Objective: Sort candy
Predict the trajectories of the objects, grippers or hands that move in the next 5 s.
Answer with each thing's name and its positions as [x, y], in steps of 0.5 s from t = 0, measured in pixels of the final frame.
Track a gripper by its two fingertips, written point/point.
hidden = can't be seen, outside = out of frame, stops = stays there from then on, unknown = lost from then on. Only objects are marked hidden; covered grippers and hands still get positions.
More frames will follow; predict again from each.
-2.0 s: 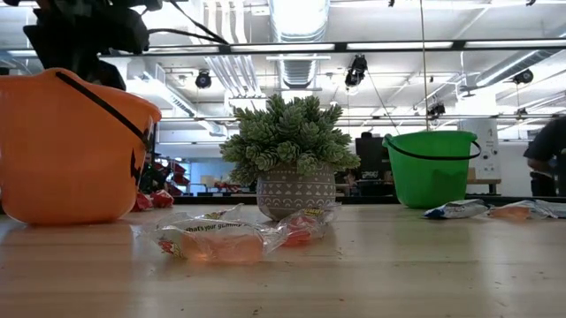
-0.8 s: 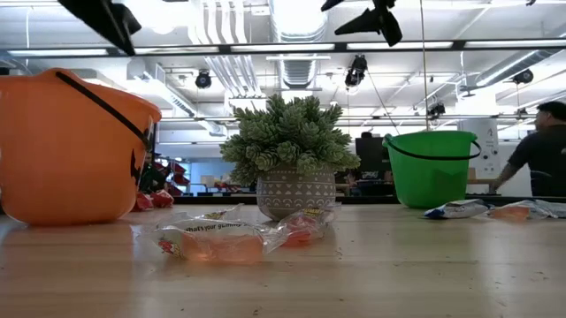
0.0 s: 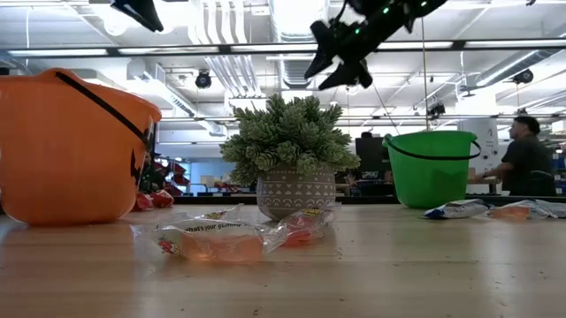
red wrapped candy: [162, 199] [162, 199] [162, 199] [162, 199] [162, 199] [162, 199] [162, 199] [162, 199] [162, 199] [162, 199] [175, 181]
robot's left gripper: [156, 30]/[162, 30] [146, 34]/[155, 36] [132, 54]/[140, 56] [124, 74]/[134, 75] [144, 125]/[154, 126] [157, 160]/[169, 160] [154, 177]/[167, 179] [155, 187]/[170, 190] [159, 189]/[173, 192] [158, 200]/[168, 201] [174, 188]/[174, 188]
robot's right gripper: [305, 81]/[318, 91] [306, 107]/[317, 112] [300, 111]/[309, 118] [302, 111]/[311, 117] [303, 112]/[312, 119] [306, 115]/[315, 122] [308, 116]/[318, 123] [312, 119]/[321, 125] stops

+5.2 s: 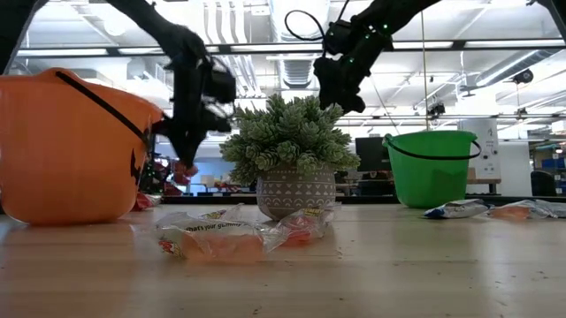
red wrapped candy: [184, 170] [208, 119] [233, 68] [249, 35] [254, 37] [258, 44] [274, 53] [302, 71] [349, 103] [384, 112] [415, 115]
robot's left gripper: [185, 167]/[185, 167] [212, 110]/[212, 110] [236, 66]/[236, 66] [246, 34]/[246, 34] [252, 36]/[252, 36] [252, 40]/[252, 40] [252, 44]/[252, 36] [248, 51]/[247, 38] [242, 56]/[240, 43] [240, 57]/[239, 44] [228, 72]/[228, 61]
robot's right gripper: [314, 117]/[323, 125] [298, 86]/[305, 99] [263, 22]/[265, 44] [258, 25]/[263, 46] [254, 27]/[258, 42] [253, 38]/[254, 39] [259, 40]/[260, 41] [300, 73]/[301, 74] [344, 105]/[344, 105] [393, 119]/[394, 119] [419, 117]/[419, 118]

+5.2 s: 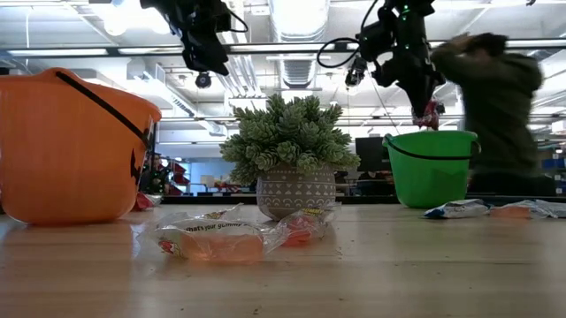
robot's left gripper: [226, 73]/[225, 62] [218, 76]/[217, 65] [211, 74]/[209, 63] [198, 69]/[194, 57] [192, 64]/[188, 51] [189, 64]/[185, 52] stops
robot's right gripper: [422, 118]/[424, 118] [422, 114]/[430, 116] [419, 81]/[432, 87] [464, 86]/[480, 90] [534, 103]/[550, 106] [564, 136]/outside outside outside outside outside outside

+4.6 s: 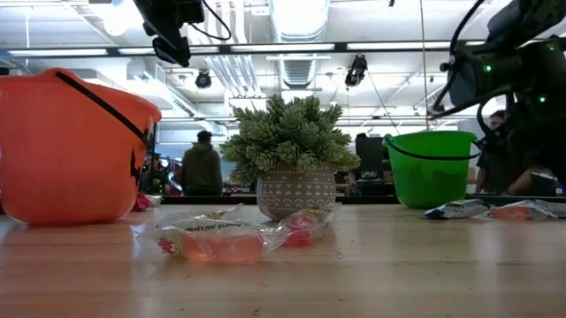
white and blue candy bar: [547, 209] [549, 209] [546, 198] [512, 149] [419, 76] [367, 43] [316, 9] [294, 2] [280, 2] [269, 2] [269, 2]
robot's left gripper: [185, 65]/[181, 52] [185, 65]/[182, 52] [187, 65]/[183, 52] [193, 66]/[190, 54] [216, 58]/[216, 46] [237, 36]/[237, 23] outside outside outside outside outside
robot's right gripper: outside outside outside [528, 151]/[529, 151] [422, 77]/[423, 77] [374, 51]/[375, 52] [320, 11]/[320, 12] outside outside outside/[267, 1] outside/[268, 3]

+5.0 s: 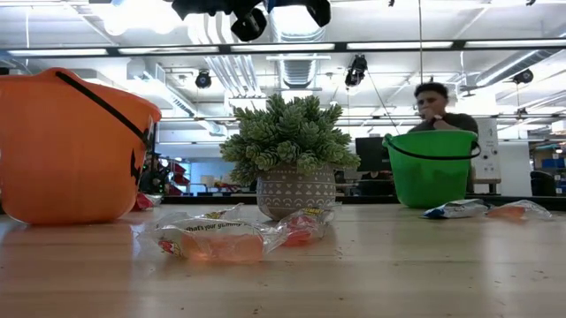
white and blue candy bar: [269, 2] [249, 9] [202, 14] [160, 9] hidden hidden hidden hidden hidden hidden hidden
robot's left gripper: outside [255, 1]/outside [204, 8]/[204, 6] [173, 15]/[172, 14] outside outside outside outside outside outside outside
robot's right gripper: outside/[268, 3] [295, 7]/[300, 22] [319, 38]/[325, 51] [325, 48]/[332, 59] [325, 48]/[332, 59] [337, 53]/[343, 63] [345, 51]/[352, 62] [359, 48]/[365, 60] [362, 30]/[369, 44] outside outside

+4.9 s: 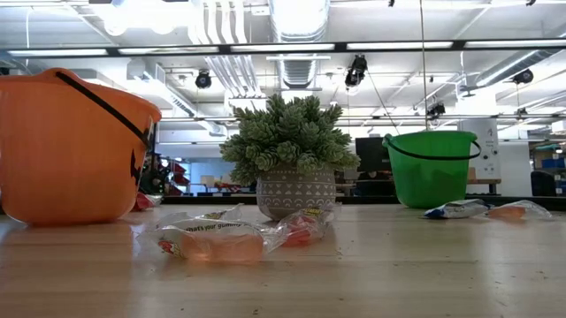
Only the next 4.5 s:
orange gummy in clear wrapper: [215, 240] [215, 240] [215, 240] [215, 240] [216, 235] [218, 222] [220, 209] [210, 72] hidden hidden
robot's right gripper: outside outside outside/[250, 23] [228, 87]/[235, 118] [222, 158]/[230, 182] [229, 202]/[239, 220] [235, 207]/[236, 208] [226, 45]/[226, 47] outside outside

